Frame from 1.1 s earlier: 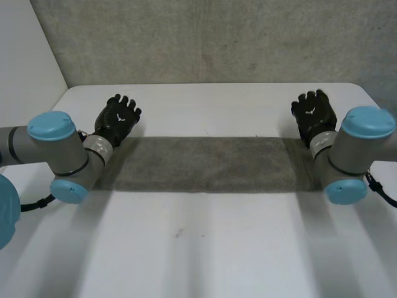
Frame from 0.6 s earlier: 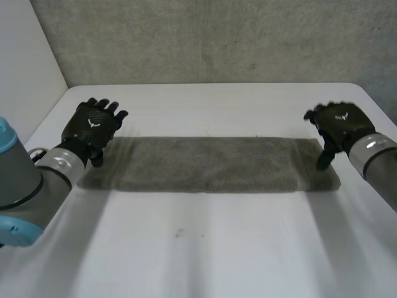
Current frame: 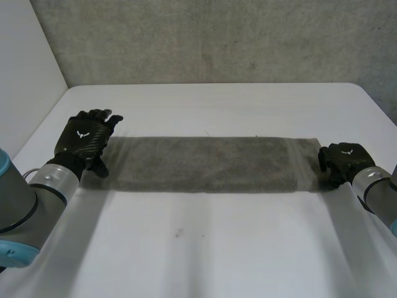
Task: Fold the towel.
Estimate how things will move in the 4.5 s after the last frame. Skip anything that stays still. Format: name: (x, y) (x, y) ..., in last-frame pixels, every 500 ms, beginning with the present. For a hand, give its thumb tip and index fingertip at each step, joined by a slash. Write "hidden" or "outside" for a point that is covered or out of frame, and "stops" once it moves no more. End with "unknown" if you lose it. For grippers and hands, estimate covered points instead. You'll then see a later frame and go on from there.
gray towel: (210, 165) (270, 174) (239, 176) (208, 178) (210, 177) (205, 180) (190, 187) stops
left robot hand: (105, 175)/(121, 118) (105, 175)/(121, 118) (107, 179)/(124, 122) (109, 183)/(127, 125) (126, 190)/(147, 131) (132, 191)/(152, 131) (123, 184)/(135, 123) (164, 185)/(170, 125) (153, 168)/(158, 107) (129, 121)/(136, 48)
right robot hand: (329, 183)/(323, 169) outside outside (182, 194)/(148, 152) (246, 182)/(229, 156) (255, 182)/(242, 156) (185, 200)/(151, 151) (220, 181)/(207, 130) (254, 155)/(244, 100) (290, 108)/(286, 43)

